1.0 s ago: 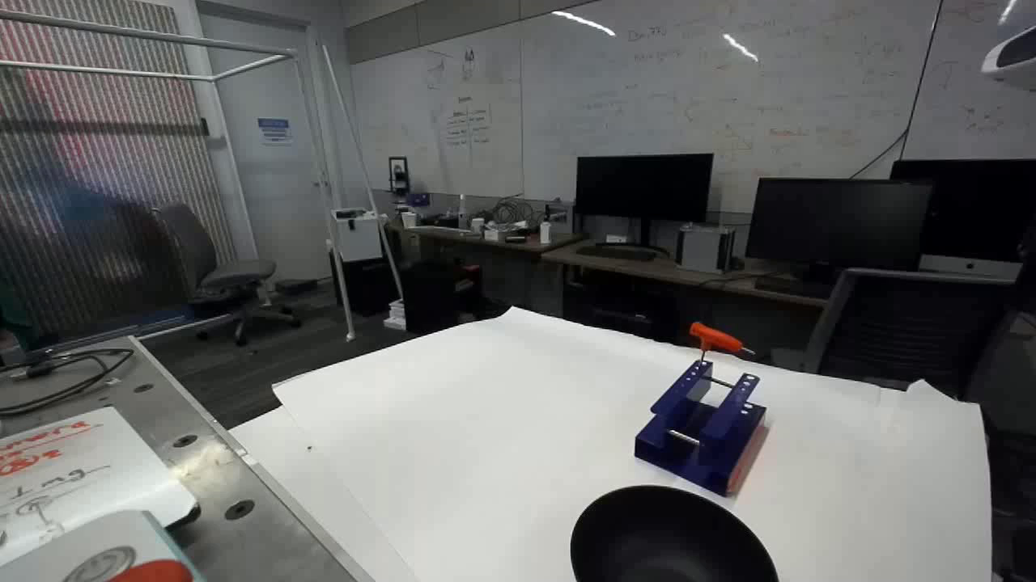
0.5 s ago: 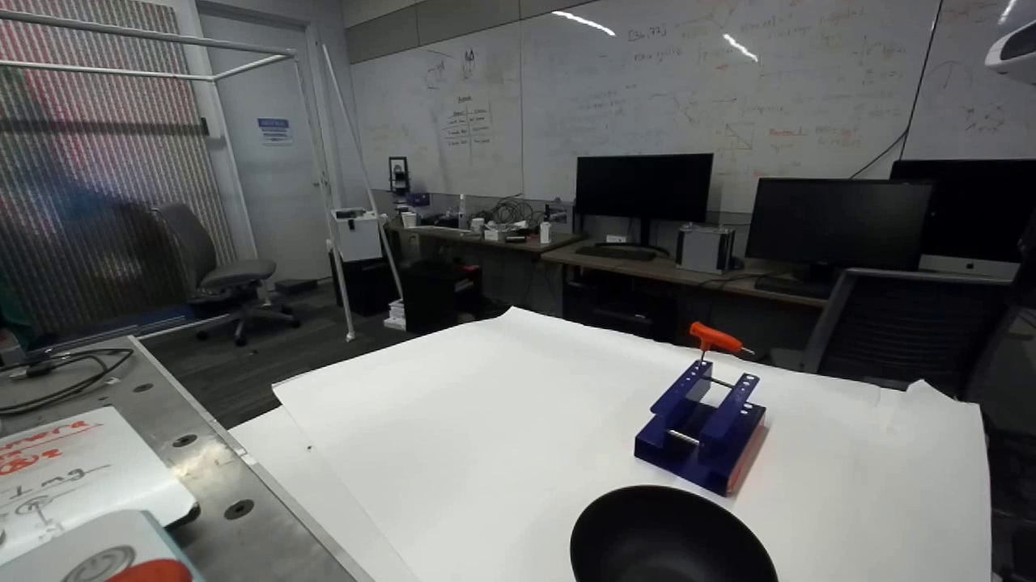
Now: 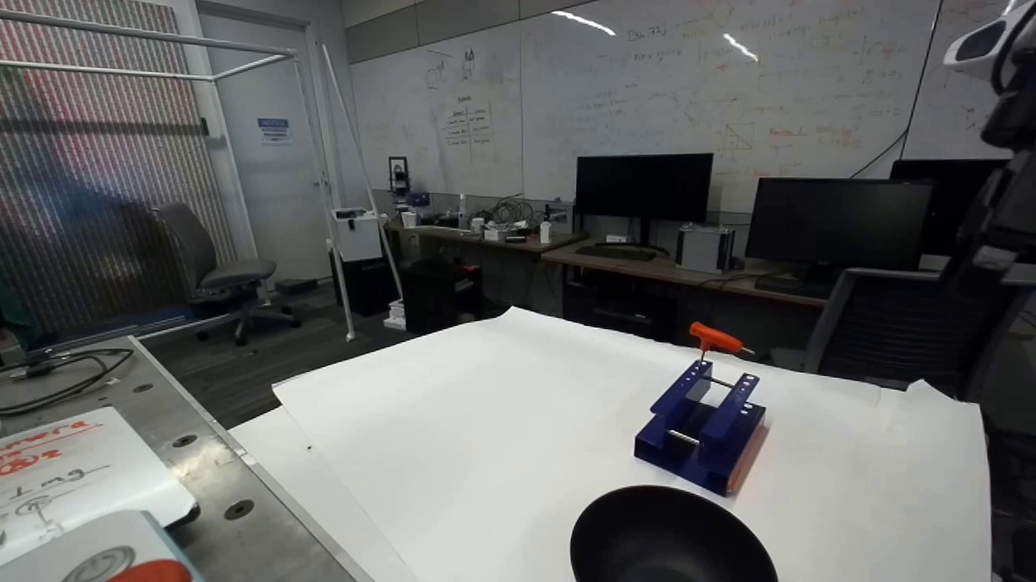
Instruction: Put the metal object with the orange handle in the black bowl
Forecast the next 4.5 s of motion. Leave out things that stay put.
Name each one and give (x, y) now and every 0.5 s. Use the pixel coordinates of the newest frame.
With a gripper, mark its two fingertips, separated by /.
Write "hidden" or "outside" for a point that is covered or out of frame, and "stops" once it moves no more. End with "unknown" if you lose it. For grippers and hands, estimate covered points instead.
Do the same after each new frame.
orange-handled hex key: (715, 346) (715, 346) (715, 346) (716, 346) (719, 348) (710, 328) (706, 276) (747, 295) (759, 417) (720, 508)
gripper: (946, 288)/(958, 299) (820, 253)/(794, 260) (759, 290)/(724, 299) (746, 334)/(710, 344) (731, 358)/(709, 364) (714, 342)/(706, 344) (709, 273)/(700, 274) (756, 304)/(747, 299) (771, 434)/(760, 428) (731, 533)/(721, 531)

